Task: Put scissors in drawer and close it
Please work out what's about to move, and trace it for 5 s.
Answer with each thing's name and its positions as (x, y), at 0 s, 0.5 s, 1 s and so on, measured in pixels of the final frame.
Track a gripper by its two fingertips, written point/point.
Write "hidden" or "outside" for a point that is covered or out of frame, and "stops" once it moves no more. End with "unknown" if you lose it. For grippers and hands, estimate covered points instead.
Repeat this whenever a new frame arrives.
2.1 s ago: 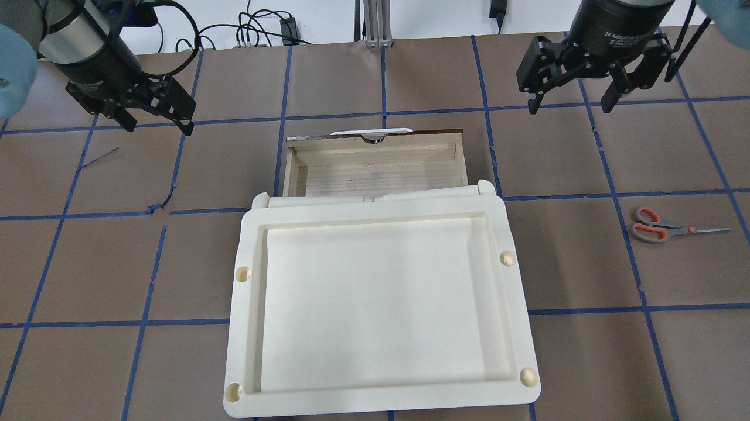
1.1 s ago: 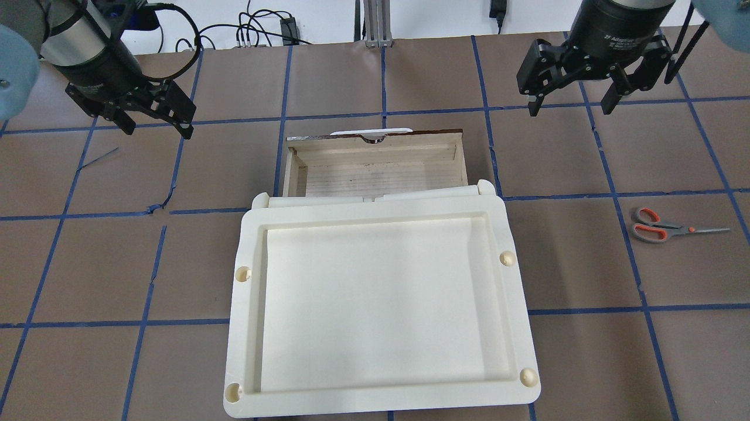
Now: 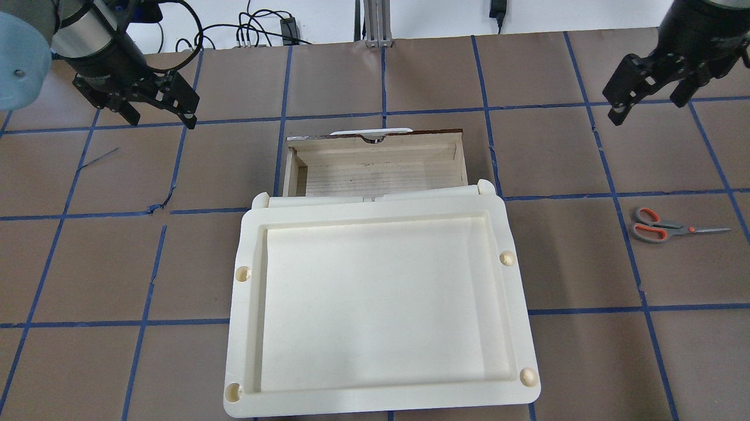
orange and gray scissors: (673, 228) (673, 228) (673, 228) (673, 228) (673, 228) (673, 228) (673, 228) (673, 228) (673, 227) (678, 208) (686, 177)
robot's left gripper: (138, 121)/(191, 123) (157, 117)/(207, 118) (164, 108)/(213, 109) (160, 110)/(211, 112) (154, 123)/(206, 125) (152, 124)/(204, 126) stops
robot's right gripper: (622, 120)/(680, 102) (705, 141)/(737, 111) (737, 184)/(739, 143) (715, 228)/(700, 185) (699, 234)/(681, 193) (695, 236)/(678, 196) (690, 240)/(673, 201) (687, 241)/(669, 204) (683, 239)/(671, 213) (680, 231)/(673, 216) (691, 189)/(687, 173)

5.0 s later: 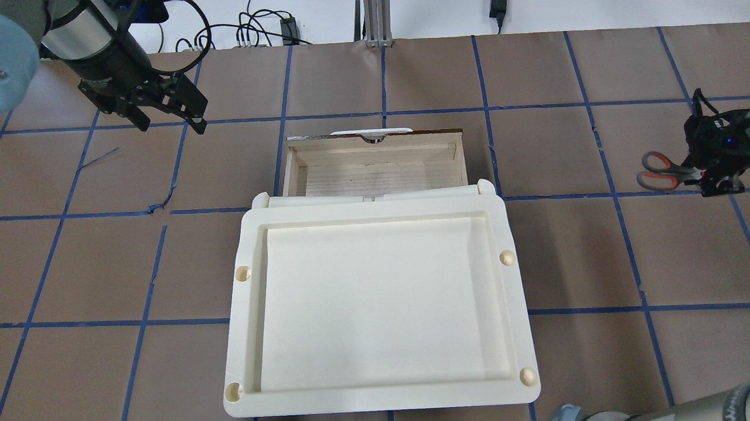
orange and gray scissors: (687, 175) (643, 125) (569, 95) (437, 125) (395, 140) (374, 151) (363, 161) (360, 171) (362, 179) (364, 183) (366, 186)
robot's right gripper: (690, 186)/(686, 169) (645, 134)/(643, 116) (552, 111)/(553, 92) (442, 140)/(444, 121) (395, 157)/(395, 139) (380, 166)/(380, 149) (372, 174)/(372, 157) (369, 185)/(370, 169) (375, 190)/(375, 174) (377, 196)/(377, 180) (377, 199)/(377, 183)

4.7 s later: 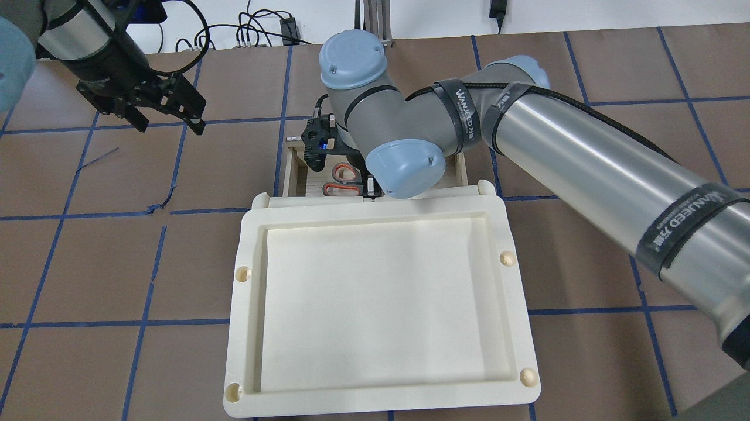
orange and gray scissors: (364, 185) (368, 188) (369, 189) (369, 189) (369, 189) (369, 189) (369, 190) (367, 191) (365, 195) (363, 202) (364, 208)
wooden drawer with white handle: (375, 170) (375, 170) (375, 170) (375, 170) (375, 170) (375, 170) (375, 170) (373, 171) (372, 175) (370, 184) (371, 189)
robot's left gripper: (148, 127)/(200, 129) (148, 128)/(201, 129) (147, 126)/(199, 128) (159, 111)/(208, 112) (200, 91)/(243, 87) (248, 104)/(287, 93) (272, 130)/(311, 117) (275, 146)/(315, 132) (272, 153)/(313, 140) (268, 163)/(311, 148) (268, 174)/(312, 159)
robot's right gripper: (377, 198)/(377, 182) (374, 202)/(375, 178) (384, 165)/(388, 122) (475, 109)/(490, 63) (540, 100)/(579, 66) (519, 107)/(574, 85) (521, 115)/(584, 104) (529, 113)/(592, 104) (536, 104)/(599, 97) (546, 88)/(611, 82) (570, 83)/(636, 79)

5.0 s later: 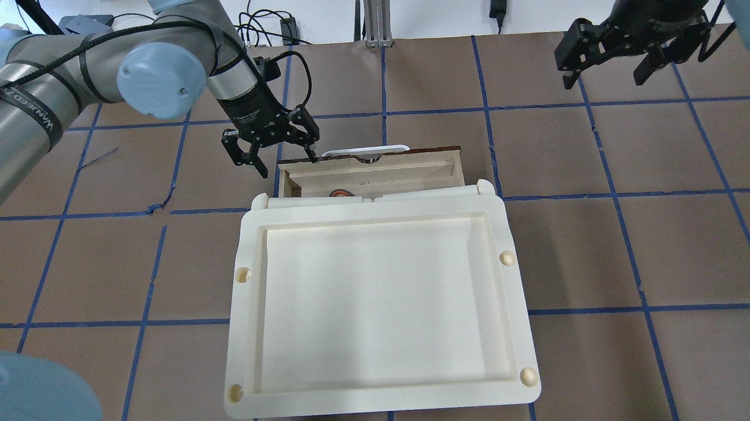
wooden drawer with white handle: (371, 189) (371, 189) (371, 189) (371, 189) (369, 190) (370, 202) (372, 210) (374, 220) (375, 227) hidden hidden
robot's left gripper: (268, 175)/(312, 160) (267, 169)/(312, 154) (271, 154)/(314, 141) (273, 161)/(315, 149) (270, 177)/(313, 165) (267, 181)/(311, 169) (269, 186)/(313, 174) (275, 194)/(320, 181) (275, 204)/(322, 192) (275, 213)/(322, 200) (276, 219)/(323, 207)
robot's right gripper: (571, 83)/(637, 79) (574, 84)/(640, 80) (567, 86)/(630, 82) (562, 90)/(625, 87) (531, 102)/(593, 96) (508, 110)/(569, 102) (507, 110)/(568, 102) (509, 112)/(570, 105) stops

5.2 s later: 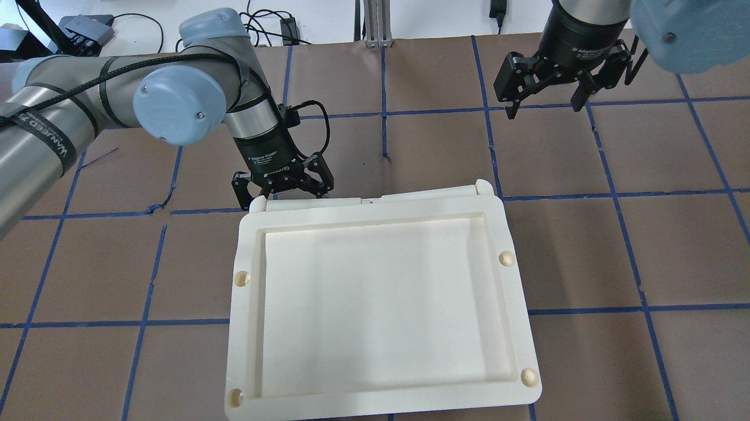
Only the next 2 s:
robot's left gripper: (275, 221)/(323, 208) (274, 196)/(321, 184) (223, 132)/(274, 124) (144, 103)/(203, 91) (142, 115)/(201, 103)

